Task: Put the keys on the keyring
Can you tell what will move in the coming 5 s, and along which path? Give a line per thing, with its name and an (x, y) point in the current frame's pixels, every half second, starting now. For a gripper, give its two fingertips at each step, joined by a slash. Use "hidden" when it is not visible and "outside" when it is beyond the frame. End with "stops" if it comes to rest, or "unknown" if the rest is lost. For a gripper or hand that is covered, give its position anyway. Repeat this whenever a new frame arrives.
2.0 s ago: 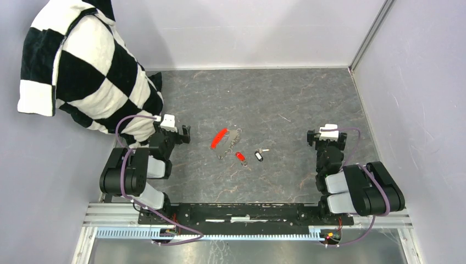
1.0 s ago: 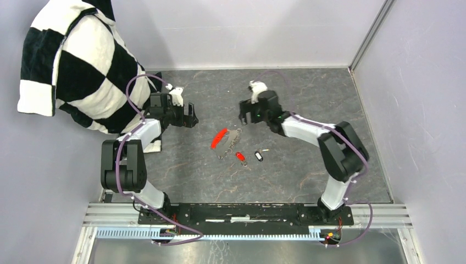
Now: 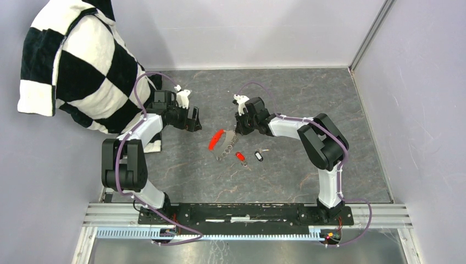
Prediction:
metal keyring holder with red handle: (223, 143) (219, 139) (217, 148) (212, 153) (207, 156) (212, 161) (203, 164) (215, 155) (210, 159) (205, 163) (209, 163)
robot's left gripper: (186, 123)/(201, 127) (191, 117)/(201, 126) (197, 127)/(199, 134) (201, 139)/(202, 147) (203, 149)/(204, 156) (204, 147)/(204, 154) (204, 145)/(204, 156) (202, 148)/(201, 157) (204, 147)/(204, 155) (207, 150)/(207, 151) (206, 155)/(206, 155)
robot's right gripper: (237, 130)/(237, 130) (232, 126)/(232, 126) (216, 137)/(216, 137) (212, 147)/(212, 147) (208, 148)/(208, 148) (207, 150)/(207, 150) (206, 150)/(206, 150) (207, 150)/(207, 150) (206, 150)/(206, 150) (206, 151)/(206, 151) (213, 154)/(213, 145)

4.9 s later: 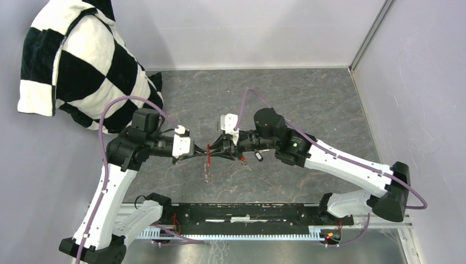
metal keyring holder with red handle: (208, 162) (213, 165) (216, 155) (216, 150) (213, 152) (214, 152) (215, 153) (216, 153) (214, 152) (215, 151) (219, 148)
robot's left gripper: (207, 153)/(207, 153) (208, 157)/(208, 157) (211, 146)/(211, 146) (214, 144)/(214, 144) (214, 144)/(214, 144) (213, 144)/(213, 144) (213, 145)/(213, 145) (212, 144)/(212, 151) (211, 146)/(211, 149) (211, 152)/(211, 152) (215, 143)/(215, 143)
robot's right gripper: (209, 153)/(209, 148) (224, 163)/(223, 150) (221, 158)/(221, 147) (219, 148)/(220, 139) (215, 147)/(215, 141) (214, 147)/(214, 141) (213, 144)/(213, 144) (214, 142)/(214, 142) (215, 144)/(215, 144) (214, 148)/(214, 148) (227, 152)/(227, 143)

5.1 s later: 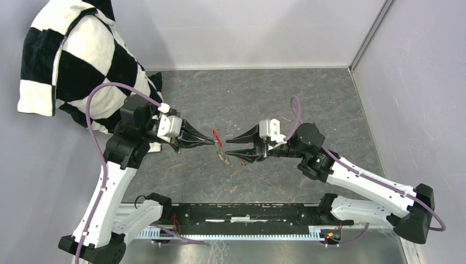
metal keyring holder with red handle: (221, 147) (221, 147) (215, 162) (215, 161) (217, 156) (216, 156) (214, 154) (214, 154) (218, 153) (215, 166) (215, 168)
robot's left gripper: (215, 143)/(215, 143) (214, 144)/(214, 144) (214, 145)/(214, 145) (213, 145)/(213, 148) (213, 146)/(213, 149) (214, 148)/(214, 149) (214, 147)/(213, 152) (213, 149)/(213, 150) (214, 150)/(214, 150) (211, 159)/(211, 159) (211, 160)/(211, 160)
robot's right gripper: (225, 151)/(226, 142) (219, 150)/(219, 139) (215, 143)/(215, 143) (217, 142)/(217, 142) (215, 145)/(215, 145) (213, 146)/(213, 146) (213, 146)/(213, 146) (213, 147)/(213, 147) (212, 152)/(212, 147) (232, 158)/(232, 146) (232, 152)/(233, 140)

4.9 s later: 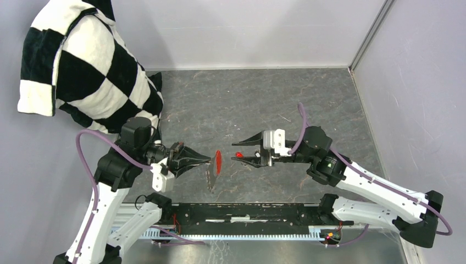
metal keyring holder with red handle: (214, 169) (219, 158) (216, 171) (216, 170) (214, 173) (217, 168) (215, 174) (215, 174) (216, 174) (219, 169) (219, 176)
key with red tag: (242, 158) (242, 158) (242, 158) (242, 158) (242, 158) (242, 158) (244, 160) (237, 165) (229, 166) (226, 165) (225, 165)
robot's left gripper: (211, 160)/(211, 160) (215, 158)/(215, 158) (213, 165)/(213, 165) (212, 165)/(212, 165) (212, 165)/(212, 165) (212, 164)/(212, 164) (212, 164)/(212, 164) (212, 165)/(212, 165) (214, 165)/(214, 165) (214, 165)/(214, 165) (216, 169)/(216, 169)
robot's right gripper: (231, 156)/(232, 144) (250, 151)/(256, 144) (253, 154)/(260, 149) (242, 164)/(248, 158) (242, 162)/(247, 157) (243, 160)/(244, 158) (245, 158)/(245, 158) (239, 161)/(239, 161) (232, 164)/(232, 164) (229, 164)/(229, 164) (227, 163)/(227, 163)

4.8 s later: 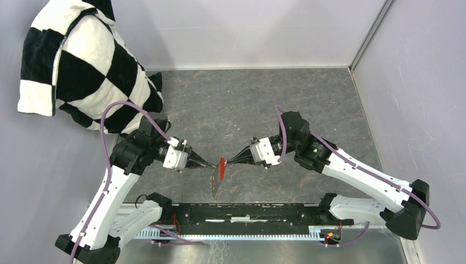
key with red tag: (225, 163) (225, 167) (225, 169) (225, 170) (224, 170) (224, 169) (226, 166) (232, 159) (223, 169) (226, 174) (221, 178)
robot's left gripper: (215, 167)/(215, 167) (217, 169)/(217, 169) (218, 167)/(218, 167) (218, 168)/(218, 168) (218, 167)/(218, 167) (219, 167)/(219, 167) (219, 168)/(219, 168) (218, 169)/(218, 169) (219, 170)/(219, 170) (217, 177)/(217, 177) (217, 178)/(217, 178)
robot's right gripper: (228, 163)/(228, 163) (226, 165)/(226, 165) (226, 168)/(226, 168) (226, 168)/(226, 168) (224, 168)/(224, 168) (223, 167)/(223, 167) (221, 163)/(221, 163) (231, 160)/(231, 160) (228, 165)/(228, 165) (229, 173)/(229, 173) (224, 177)/(224, 177)

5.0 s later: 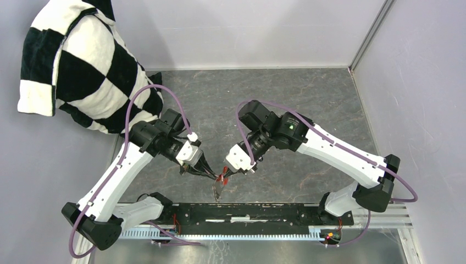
metal keyring holder with red handle: (220, 183) (220, 184) (220, 184) (220, 184) (220, 184) (220, 184) (219, 183) (221, 180) (224, 175) (228, 169) (228, 166)
key with red tag: (221, 178) (222, 178) (223, 178) (224, 178) (224, 178) (224, 178) (224, 178) (226, 175) (229, 169) (231, 161) (231, 157)
robot's left gripper: (217, 178)/(217, 178) (217, 179)/(217, 179) (217, 179)/(217, 179) (217, 178)/(217, 178) (217, 179)/(217, 179) (217, 179)/(217, 179) (217, 178)/(217, 178) (217, 177)/(217, 177) (222, 169)/(222, 169) (225, 159)/(225, 159) (225, 157)/(225, 157)
robot's right gripper: (224, 177)/(224, 177) (223, 177)/(223, 177) (223, 175)/(223, 175) (222, 177)/(222, 177) (220, 176)/(220, 176) (217, 175)/(217, 175) (215, 175)/(215, 175) (212, 171)/(212, 171) (212, 164)/(212, 164) (213, 154)/(212, 151) (215, 146)/(213, 135)

